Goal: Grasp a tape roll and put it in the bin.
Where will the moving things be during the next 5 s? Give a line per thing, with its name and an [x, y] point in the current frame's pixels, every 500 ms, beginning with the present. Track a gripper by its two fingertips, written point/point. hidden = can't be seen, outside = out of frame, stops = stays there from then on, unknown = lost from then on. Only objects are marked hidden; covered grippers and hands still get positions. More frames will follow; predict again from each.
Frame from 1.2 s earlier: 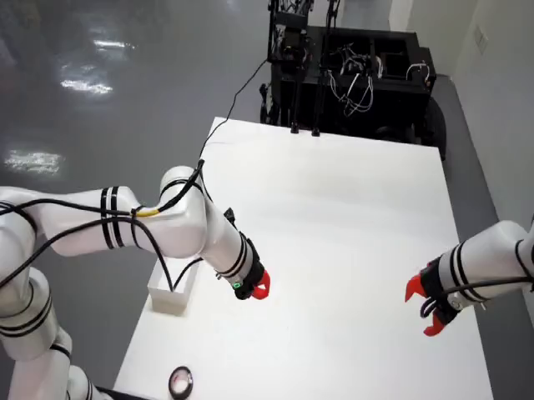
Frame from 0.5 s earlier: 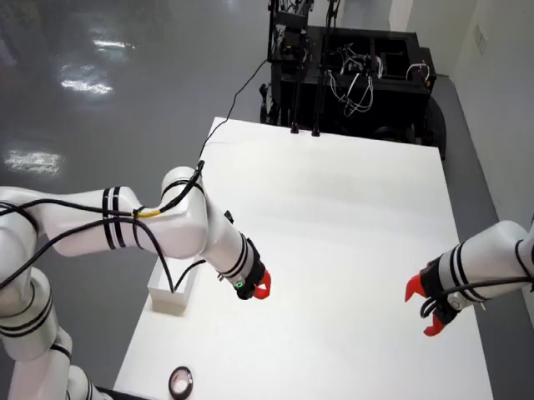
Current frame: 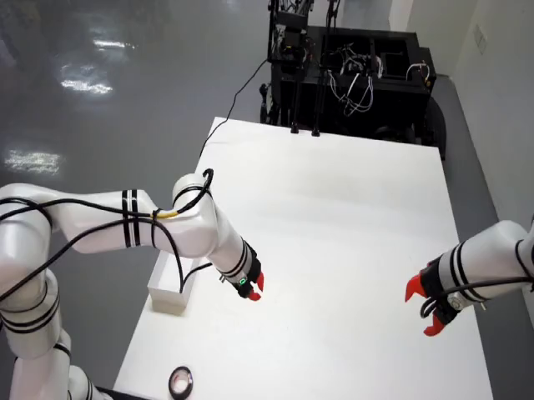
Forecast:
gripper: [258, 287]/[253, 295] [239, 279]/[234, 292] [219, 284]/[213, 306] [205, 305]/[199, 329] [199, 330]/[192, 355] [202, 348]/[193, 373] [199, 357]/[188, 381] [197, 348]/[187, 371] [195, 346]/[184, 369] [194, 355]/[182, 379] [189, 371]/[188, 373]

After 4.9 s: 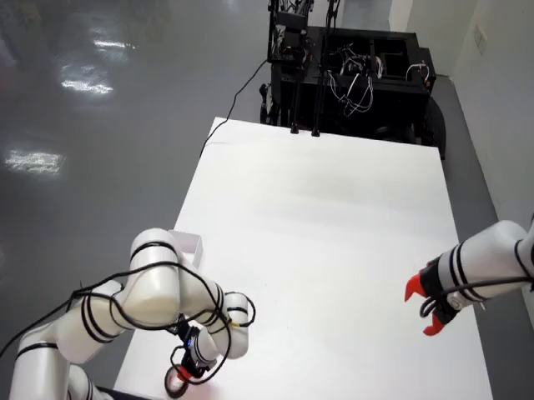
black tape roll: [176, 381] [181, 368] [182, 340] [175, 289] [170, 250] [172, 248] [176, 255] [176, 265] [176, 270] stops
gripper: [190, 369]/[187, 374] [192, 369]/[191, 369] [193, 337]/[192, 337] [183, 279]/[183, 280] [174, 235]/[174, 236] [175, 234]/[175, 234] [183, 246]/[183, 247] [187, 246]/[183, 261] [183, 249]/[183, 249] [209, 238]/[209, 239] [253, 313]/[253, 313]

